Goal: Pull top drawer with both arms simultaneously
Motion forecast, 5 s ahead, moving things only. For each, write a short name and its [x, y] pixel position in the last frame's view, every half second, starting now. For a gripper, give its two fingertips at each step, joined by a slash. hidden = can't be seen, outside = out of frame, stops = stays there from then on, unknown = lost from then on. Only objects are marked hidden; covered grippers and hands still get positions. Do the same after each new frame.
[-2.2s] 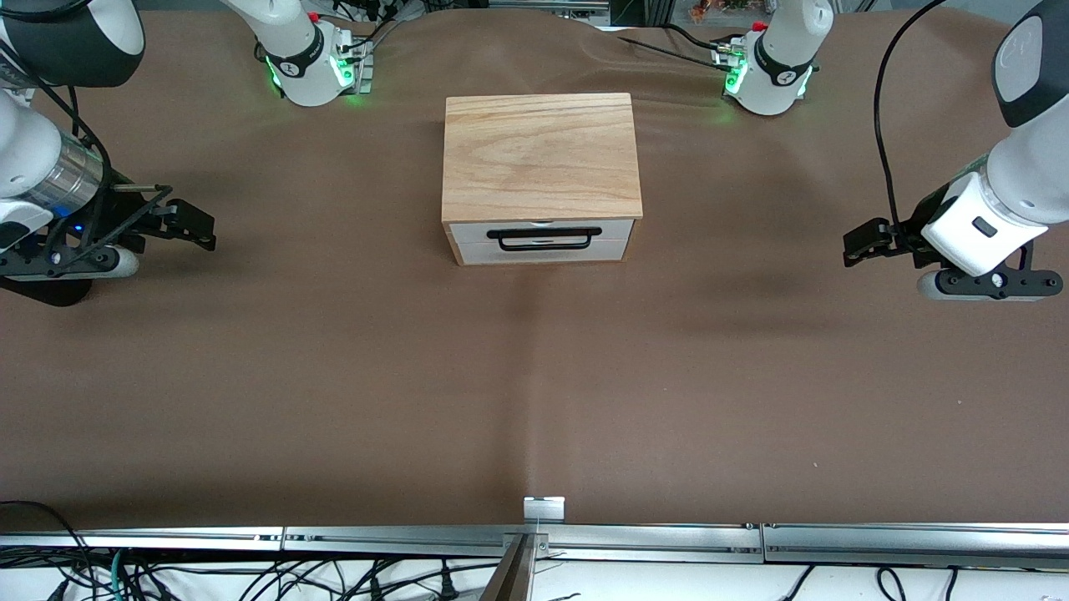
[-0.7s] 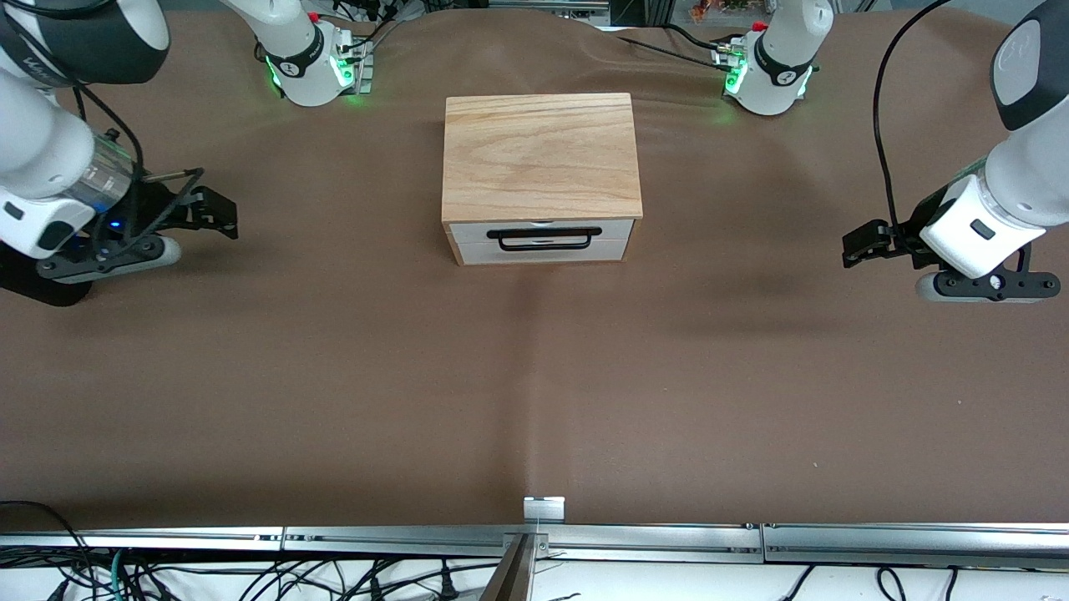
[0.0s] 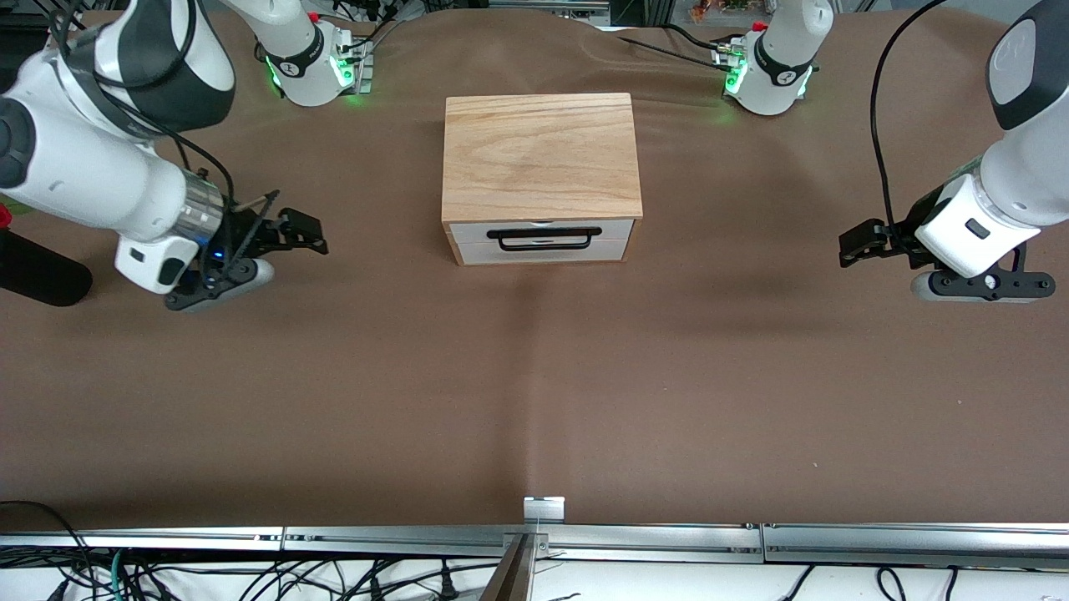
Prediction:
robot's left gripper: [844, 259]/[908, 260] [809, 261]/[870, 265] [704, 273]/[749, 282] [628, 274]/[655, 291] [606, 267]/[619, 288] [594, 251]/[602, 275] [581, 237]/[587, 260] [576, 243]/[578, 250] stops
robot's right gripper: [270, 270]/[321, 249] [365, 278]/[407, 255] [425, 264]/[456, 239] [446, 267]/[469, 243] [468, 262]/[486, 242] [485, 257]/[499, 242] [495, 253]/[508, 241] [503, 250]/[514, 239] stops

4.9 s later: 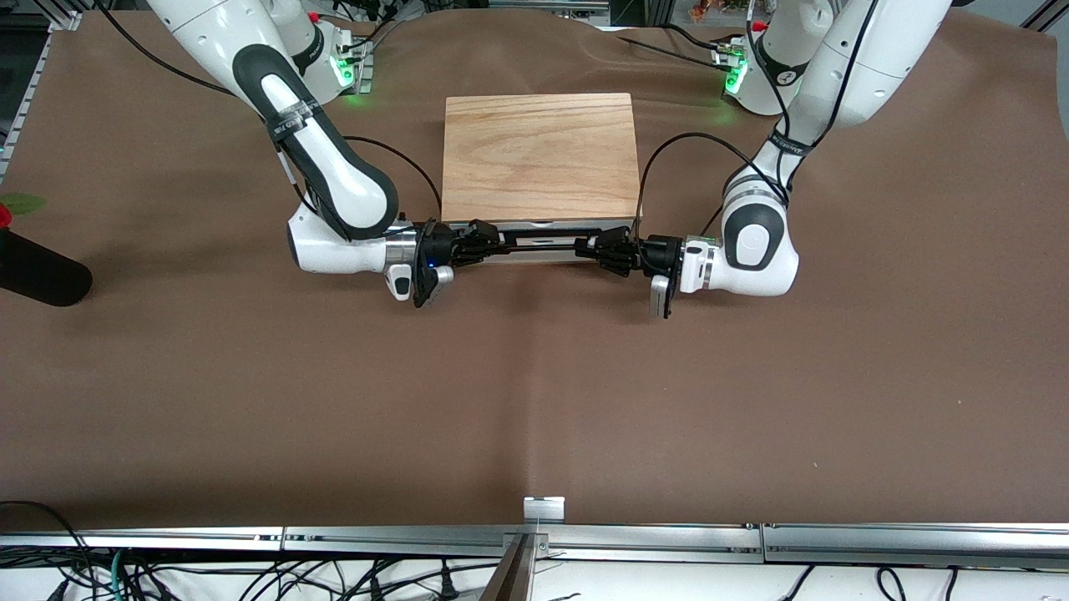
wooden drawer with white front and black handle: [541, 185] [541, 190] [541, 194] [541, 201] [541, 207] [541, 209] [541, 209] [541, 209] [541, 211] [541, 228] [541, 248]
robot's left gripper: [575, 244]/[576, 250] [573, 250]/[574, 256] [569, 273]/[569, 278] [565, 295]/[566, 299] [567, 288]/[569, 302] [566, 273]/[569, 287] [565, 262]/[568, 277] [559, 259]/[561, 266] [560, 260]/[561, 266] [561, 277]/[562, 283] [560, 304]/[561, 308]
robot's right gripper: [510, 246]/[516, 239] [509, 250]/[514, 243] [509, 257]/[514, 251] [511, 261]/[516, 256] [512, 272]/[516, 267] [512, 272]/[517, 267] [512, 272]/[517, 267] [513, 271]/[517, 266] [513, 272]/[517, 267] [513, 289]/[518, 285] [511, 311]/[515, 308]

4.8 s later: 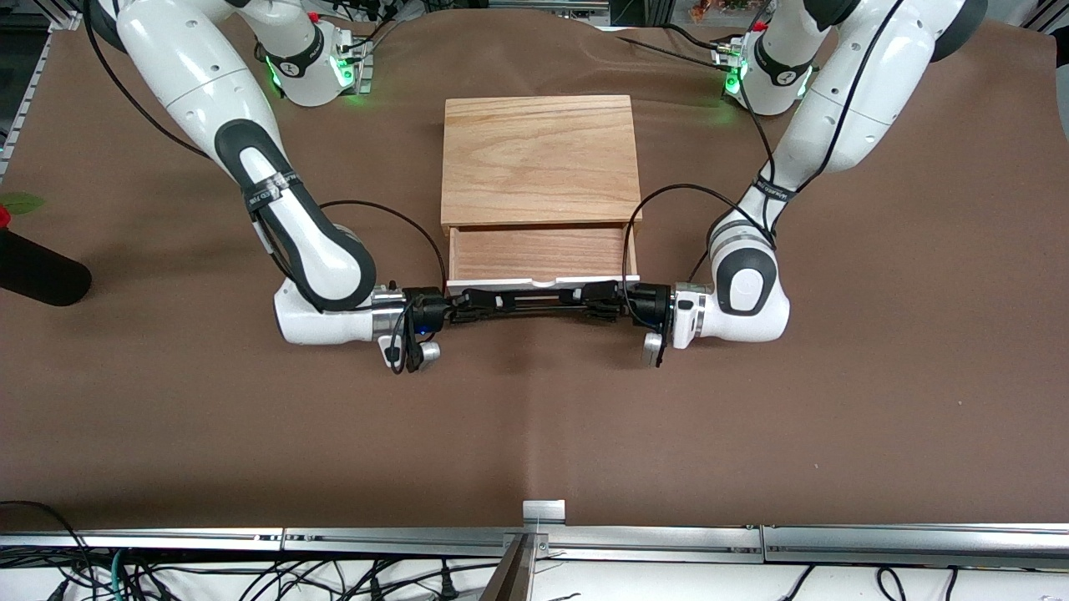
wooden drawer with white front and black handle: [541, 242] [541, 256] [541, 261] [541, 264] stops
robot's left gripper: [560, 295]/[561, 300] [561, 312]/[561, 315] [562, 318]/[563, 320] [561, 319]/[562, 322] [564, 321]/[567, 337] [568, 324]/[573, 340] [588, 326]/[597, 347] [630, 331]/[651, 358] [704, 331]/[745, 358] [815, 323]/[871, 349] [881, 296]/[951, 310]
robot's right gripper: [512, 305]/[516, 301] [512, 319]/[516, 316] [512, 326]/[517, 323] [505, 338]/[511, 335] [493, 342]/[508, 335] [489, 355]/[502, 344] [458, 363]/[474, 345] [349, 344]/[379, 317] [203, 306]/[252, 278] [123, 241]/[186, 227] [124, 238]/[187, 224]

